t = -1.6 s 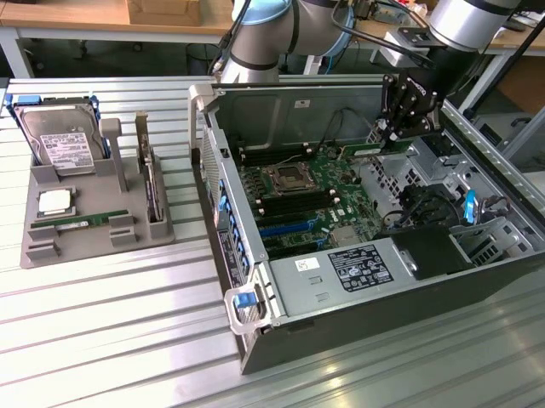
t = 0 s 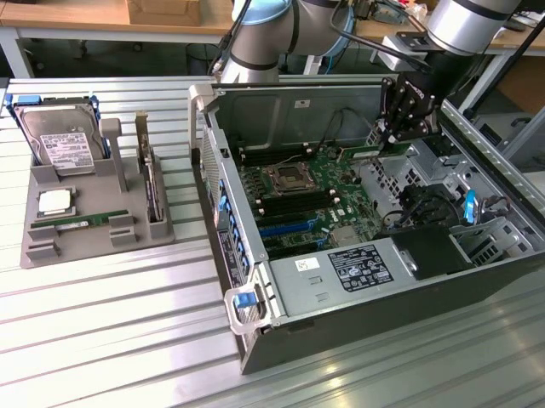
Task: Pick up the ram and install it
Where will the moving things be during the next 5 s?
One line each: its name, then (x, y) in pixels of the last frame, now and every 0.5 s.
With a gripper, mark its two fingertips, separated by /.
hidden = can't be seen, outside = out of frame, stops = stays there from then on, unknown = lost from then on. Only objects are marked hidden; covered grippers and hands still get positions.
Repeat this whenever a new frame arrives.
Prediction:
green RAM stick: (375, 152) (374, 153) (374, 154) (374, 154) (373, 155) (370, 156) (366, 158) (363, 159) stops
gripper: (382, 147)/(383, 148) (382, 148)/(383, 149) (382, 149)/(382, 150) (381, 150)/(382, 150) (381, 150)/(381, 151) (379, 152)/(380, 153) (375, 153)/(375, 154) (370, 154)/(370, 155) stops

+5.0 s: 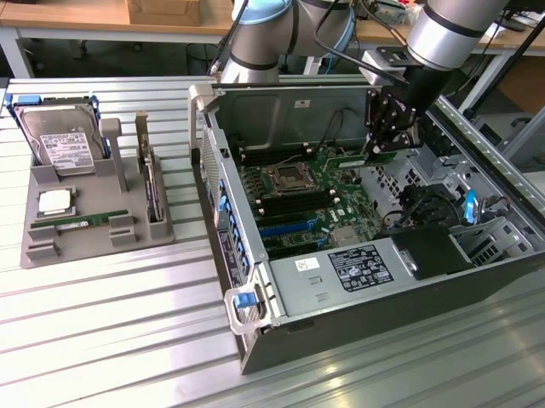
green RAM stick: (360, 161) (359, 162) (359, 163) (359, 164) (359, 165) (358, 165) (356, 166) (354, 167) (353, 168) stops
gripper: (368, 157)/(368, 158) (367, 158)/(368, 159) (367, 159)/(367, 160) (366, 160)/(367, 161) (366, 160)/(367, 161) (366, 161)/(366, 162) (365, 162)/(366, 163) (362, 163)/(363, 164) (360, 164)/(361, 165) stops

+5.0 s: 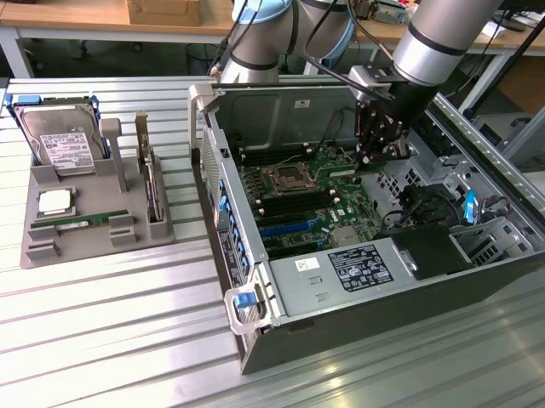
green RAM stick: (351, 171) (350, 172) (349, 173) (348, 174) (344, 176) (339, 178) (334, 180) (330, 182) (321, 185) (310, 190) (308, 192)
gripper: (358, 167)/(358, 168) (357, 168)/(358, 169) (356, 169)/(357, 170) (356, 170)/(356, 171) (355, 171)/(355, 172) (354, 172)/(355, 173) (349, 174)/(350, 175) (339, 177)/(339, 178) (330, 180)/(330, 181) (317, 185)/(318, 186) (313, 189)/(313, 190)

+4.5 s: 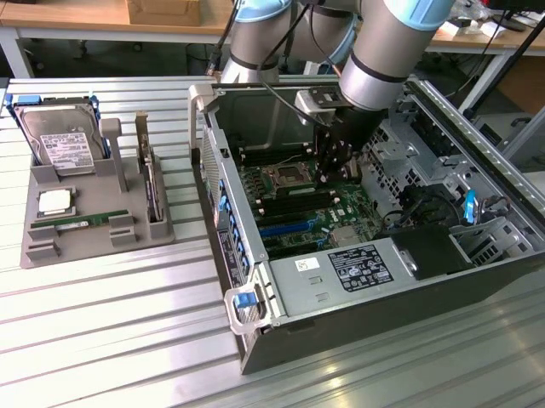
green RAM stick: (310, 190) (308, 192) (306, 195) (304, 197) (302, 200) (302, 200) stops
gripper: (317, 185)/(318, 186) (313, 189)/(313, 190) (312, 193)/(312, 194) (311, 195)/(311, 196) stops

